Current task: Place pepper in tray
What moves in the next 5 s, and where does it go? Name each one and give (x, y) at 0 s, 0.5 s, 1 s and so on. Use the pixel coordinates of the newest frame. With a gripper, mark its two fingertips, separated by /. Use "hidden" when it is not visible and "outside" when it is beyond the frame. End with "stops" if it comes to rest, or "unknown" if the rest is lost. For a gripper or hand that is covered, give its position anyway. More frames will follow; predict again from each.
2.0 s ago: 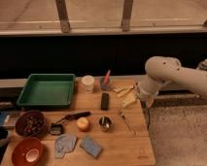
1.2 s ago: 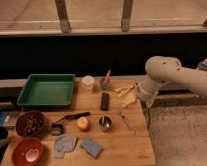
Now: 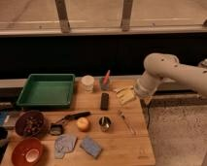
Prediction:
robot's right gripper: (122, 104)/(143, 102) (115, 94)/(133, 90) (108, 82)/(125, 78) (107, 79)/(124, 76) (106, 83)/(124, 79) (105, 82)/(122, 79) (103, 78)/(119, 75) (100, 77)/(115, 76) (101, 78)/(116, 76) (102, 80)/(116, 77) (101, 79)/(115, 76)

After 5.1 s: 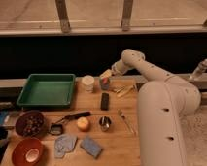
red chili pepper: (106, 78) (106, 78) (106, 78) (106, 78) (105, 78) (106, 76) (106, 73) (100, 68) (93, 64) (83, 64) (77, 65)
robot's right gripper: (101, 79)/(115, 76) (100, 78)/(114, 75) (99, 77)/(112, 74) (98, 76)/(108, 74) (102, 75)/(104, 75) (103, 73)/(104, 73) (104, 68)/(105, 68) (100, 61)/(101, 61) (83, 58)/(84, 58) (77, 58)/(78, 58) (77, 58)/(78, 58)

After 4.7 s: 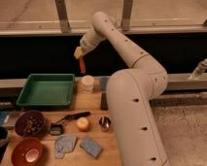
red chili pepper: (81, 64) (74, 66) (64, 70) (51, 79) (49, 82) (51, 83) (55, 88) (57, 91) (59, 92) (62, 92) (66, 93)
robot's right gripper: (77, 58)/(78, 58) (74, 58)/(75, 58) (58, 65)/(58, 64) (41, 73)/(42, 72) (41, 78)/(42, 77) (42, 78)/(43, 77) (48, 83)/(49, 83) (50, 87)/(54, 85) (47, 90)/(57, 84) (48, 90)/(58, 82) (48, 86)/(59, 77)

